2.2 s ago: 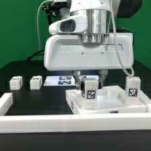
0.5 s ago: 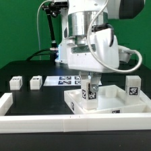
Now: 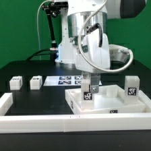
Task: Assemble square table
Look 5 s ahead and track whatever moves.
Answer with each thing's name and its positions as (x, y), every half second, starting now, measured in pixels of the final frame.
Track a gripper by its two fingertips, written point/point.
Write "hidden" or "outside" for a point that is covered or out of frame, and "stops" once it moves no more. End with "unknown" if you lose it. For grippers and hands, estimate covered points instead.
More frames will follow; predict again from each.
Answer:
gripper: (88, 90)/(94, 93) (82, 90)/(100, 92) (80, 90)/(105, 91) (77, 91)/(106, 91) (80, 91)/(100, 91) (83, 91)/(96, 91) (82, 91)/(95, 91) (83, 91)/(93, 92) (85, 91)/(91, 92) (89, 90)/(89, 91) (91, 90)/(90, 93)

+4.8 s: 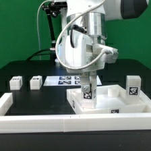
white square tabletop: (105, 101) (105, 101) (105, 101) (105, 101) (105, 101) (105, 101) (105, 101) (105, 101) (109, 102) (110, 102) (107, 103)
white table leg: (89, 94) (88, 94) (88, 94) (88, 94) (89, 94) (89, 94) (89, 94) (89, 94) (88, 94) (85, 94) (82, 94)
white table leg: (133, 90) (133, 90) (133, 90) (133, 90) (133, 90) (133, 90) (133, 90) (133, 90) (134, 92) (134, 94) (130, 95)
gripper: (91, 90)/(88, 92) (87, 89)/(91, 93) (83, 89)/(96, 93) (79, 90)/(105, 92) (79, 91)/(100, 92) (83, 91)/(95, 92) (83, 91)/(93, 92) (84, 91)/(91, 92) (86, 91)/(89, 92) (88, 91)/(84, 93) (83, 90)/(76, 92)

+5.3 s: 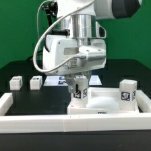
gripper: (83, 90)/(75, 92) (90, 83)/(78, 87) (96, 79)/(86, 82) (100, 77)/(96, 80) (97, 76)/(96, 78) (85, 77)/(95, 78) (86, 78)/(95, 79) (84, 78)/(96, 79) (79, 79)/(99, 79) (78, 80)/(104, 81) (76, 81)/(102, 81)

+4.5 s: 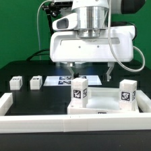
gripper: (78, 80)/(104, 81) (76, 81)/(102, 81) (68, 80)/(93, 79) (66, 83)/(91, 83) (63, 90)/(87, 91) (61, 95)/(85, 97) (63, 97)/(85, 99) (73, 98)/(76, 98) stops

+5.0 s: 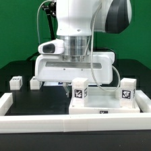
white square tabletop: (103, 101) (100, 99) (93, 97) (86, 96) (79, 94) (72, 93) (66, 94) (60, 96) (60, 96) (65, 95) (70, 95)
white table leg: (80, 93) (87, 91) (89, 89) (91, 87) (93, 85) (93, 83) (91, 82) (89, 81) (91, 80) (96, 79) (101, 78)
white table leg: (128, 94) (127, 87) (121, 83) (114, 80) (103, 76) (89, 74) (75, 74) (63, 75) (60, 75) (64, 74) (67, 73)
gripper: (73, 98)/(75, 98) (70, 98)/(72, 98) (66, 98)/(68, 98) (63, 98)/(65, 98) (73, 98)/(74, 98) (68, 98)/(69, 98) (82, 100)/(81, 99) (75, 100)/(74, 99) (86, 99)/(85, 98) (85, 99)/(83, 98) (100, 98)/(98, 96)

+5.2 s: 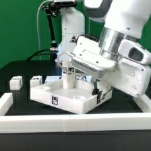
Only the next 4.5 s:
white square tabletop: (71, 94) (70, 95) (68, 95) (64, 102) (65, 103) (65, 104) (74, 104) (89, 104) (101, 104) (105, 103)
white table leg: (103, 78) (101, 78) (98, 78) (89, 84) (88, 84) (86, 84) (94, 84) (106, 85) (116, 84) (121, 83)
white table leg: (69, 72) (67, 72) (60, 72) (51, 81) (49, 83) (47, 84) (54, 82) (66, 83) (76, 83) (80, 80)
gripper: (98, 98)/(96, 97) (99, 98)/(97, 97) (100, 98)/(98, 97) (95, 102)/(93, 101) (89, 103)/(87, 103) (97, 102)/(94, 101) (106, 101)/(103, 101) (123, 102)/(121, 102) (128, 101)/(126, 101) (136, 101)/(134, 101)

